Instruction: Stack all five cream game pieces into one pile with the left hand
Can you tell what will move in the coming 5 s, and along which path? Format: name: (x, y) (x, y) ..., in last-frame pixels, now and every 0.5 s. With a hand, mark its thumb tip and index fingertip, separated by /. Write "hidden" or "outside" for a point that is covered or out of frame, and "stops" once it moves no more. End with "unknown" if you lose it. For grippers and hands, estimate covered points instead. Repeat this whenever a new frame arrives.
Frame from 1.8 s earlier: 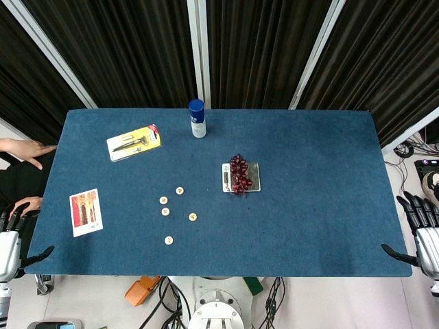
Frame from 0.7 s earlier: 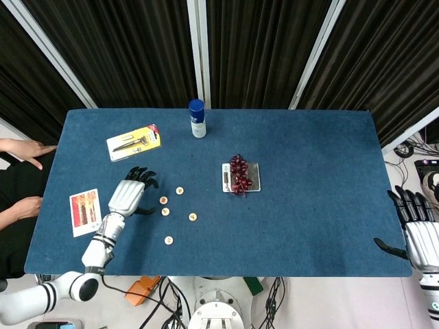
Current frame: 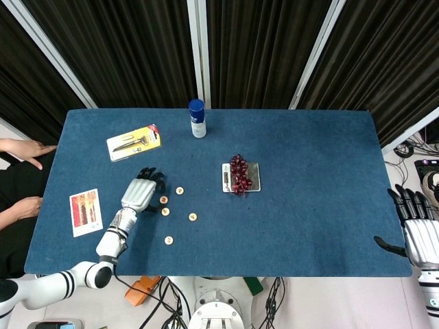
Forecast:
cream round game piece: (163, 200) (165, 199) (172, 192) (176, 190) stops
left robot hand: (162, 206)/(163, 193) (163, 204)/(165, 194) (171, 198)/(173, 186) (175, 196)/(176, 185) (177, 195)/(179, 184) (177, 195)/(179, 184) (177, 198)/(181, 177) (173, 206)/(178, 178) (167, 216)/(168, 200) (165, 218)/(165, 205) (167, 211)/(168, 200)

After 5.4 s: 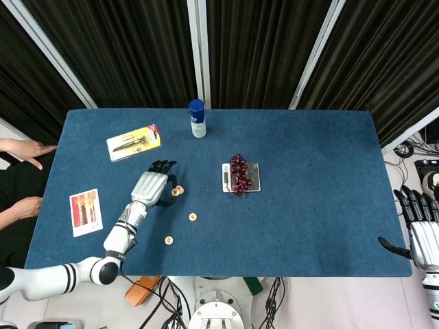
cream round game piece: (193, 217) (193, 217) (193, 217) (193, 217) (193, 217) (193, 217) (193, 217) (193, 217) (191, 208) (186, 192) (180, 187)
left robot hand: (174, 199)/(174, 187) (180, 194)/(180, 183) (178, 194)/(178, 183) (178, 195)/(178, 184) (178, 197)/(180, 182) (184, 212)/(188, 191) (191, 226)/(196, 210) (190, 222)/(194, 212) (188, 214)/(191, 203) (184, 198)/(185, 187) (179, 193)/(179, 182)
right robot hand: (379, 238)/(394, 190) (382, 239)/(399, 191) (382, 239)/(399, 191) (382, 238)/(399, 191) (383, 238)/(399, 191) (383, 238)/(400, 191) (383, 239)/(401, 192) (383, 239)/(401, 192) (384, 240)/(402, 192) stops

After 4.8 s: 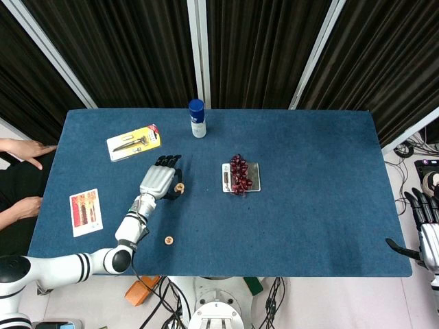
cream round game piece: (169, 240) (169, 240) (169, 240) (169, 240) (169, 240) (169, 240) (169, 240) (169, 240) (168, 239) (168, 238) (170, 216)
left robot hand: (179, 193)/(180, 182) (178, 193)/(179, 183) (178, 193)/(178, 183) (177, 195)/(180, 182) (166, 210)/(170, 193) (160, 234)/(164, 216) (163, 248)/(169, 230) (167, 247)/(171, 233) (166, 245)/(169, 234) (166, 244)/(169, 233) (168, 222)/(171, 211)
right robot hand: (386, 239)/(405, 192) (386, 239)/(405, 192) (386, 239)/(405, 192) (386, 239)/(405, 191) (385, 238)/(403, 190) (387, 238)/(406, 191) (385, 240)/(402, 193) (382, 241)/(397, 194) stops

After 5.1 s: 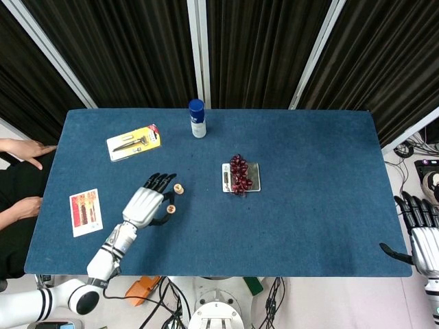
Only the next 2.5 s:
cream round game piece: (171, 209) (182, 188) (176, 186) stops
left robot hand: (169, 215)/(171, 204) (180, 195)/(181, 183) (176, 193)/(175, 181) (176, 193)/(176, 182) (174, 192)/(174, 176) (161, 188)/(164, 158)

